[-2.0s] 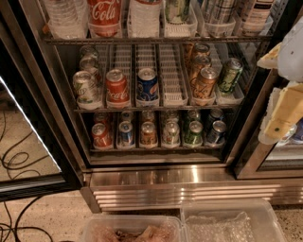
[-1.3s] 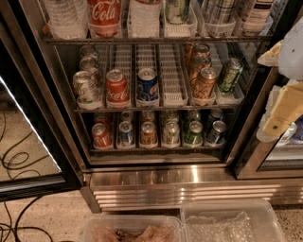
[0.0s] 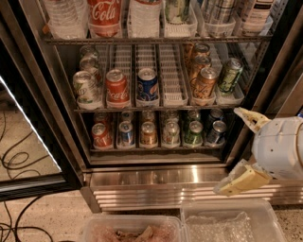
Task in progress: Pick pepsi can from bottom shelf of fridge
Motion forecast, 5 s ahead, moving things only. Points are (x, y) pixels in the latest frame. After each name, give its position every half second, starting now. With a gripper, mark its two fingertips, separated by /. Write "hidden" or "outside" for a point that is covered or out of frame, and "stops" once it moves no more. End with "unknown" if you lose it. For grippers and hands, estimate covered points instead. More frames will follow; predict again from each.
robot gripper: (215, 191)/(235, 111) (215, 183)/(238, 104) (209, 178)/(241, 103) (197, 195)/(239, 136) (198, 193)/(248, 145) (206, 180)/(262, 142) (207, 177)/(265, 144) (197, 181)/(257, 157) (191, 184)/(251, 165) (187, 186)/(246, 171) (183, 188)/(240, 176)

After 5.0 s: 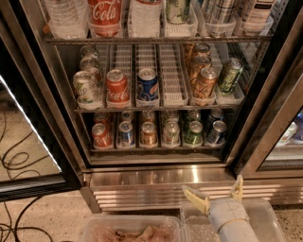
robot gripper: (183, 188)/(240, 176) (179, 188)/(233, 176) (175, 189)/(227, 175) (175, 187)/(227, 175) (177, 181)/(229, 175) (178, 175)/(230, 175) (178, 173)/(230, 172) (180, 166)/(231, 167) (186, 154)/(236, 158) (189, 152)/(233, 156) (193, 151)/(229, 154)

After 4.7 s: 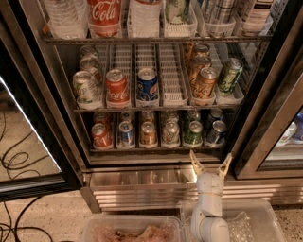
robot gripper: (191, 151)/(230, 154) (194, 150)/(228, 153) (201, 149)/(221, 150) (202, 146)/(220, 147) (202, 145)/(220, 146) (200, 144)/(221, 145) (198, 144)/(223, 145) (200, 139)/(223, 140) (202, 135)/(225, 137) (204, 131)/(227, 135) (208, 130)/(231, 134)

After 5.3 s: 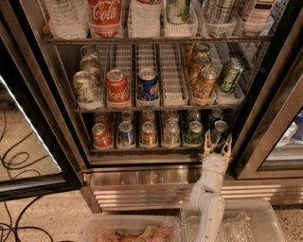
robot gripper: (209, 130)/(231, 134) (208, 134)/(229, 139) (206, 137)/(228, 141) (201, 139)/(223, 141) (199, 139)/(222, 140) (200, 139)/(222, 140) (200, 137)/(223, 138) (201, 135)/(224, 137) (202, 133)/(225, 136) (203, 132)/(226, 135) (204, 130)/(227, 133)

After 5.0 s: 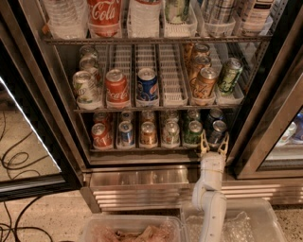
blue pepsi can: (216, 132) (217, 132) (217, 132) (217, 132) (216, 132) (217, 132) (218, 131) (218, 128) (218, 125) (218, 127) (218, 135)
blue pepsi can: (213, 120) (213, 120) (213, 120) (213, 120) (213, 120) (213, 120) (213, 120) (213, 120) (213, 119) (214, 120) (215, 126)
robot gripper: (204, 130)/(227, 133) (205, 129)/(228, 132) (206, 128)/(229, 131) (206, 128)/(228, 131) (206, 129)/(227, 131) (207, 128)/(227, 131) (208, 127)/(228, 130) (208, 124)/(229, 127) (207, 121)/(229, 123) (208, 123)/(229, 125) (207, 131)/(229, 133)

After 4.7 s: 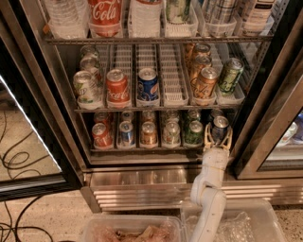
blue pepsi can: (219, 129) (217, 138) (217, 142) (218, 143) (220, 142) (226, 151) (224, 167) (218, 180) (215, 180) (211, 183) (205, 191)
blue pepsi can: (214, 121) (216, 129) (217, 132) stops
robot gripper: (209, 124)/(230, 127) (206, 134)/(228, 136) (206, 138)/(228, 139) (207, 138)/(230, 140) (208, 138)/(232, 139) (214, 147)/(239, 149) (212, 165)/(236, 162) (206, 182)/(229, 172) (204, 183)/(226, 171) (200, 188)/(221, 173) (195, 200)/(213, 178)

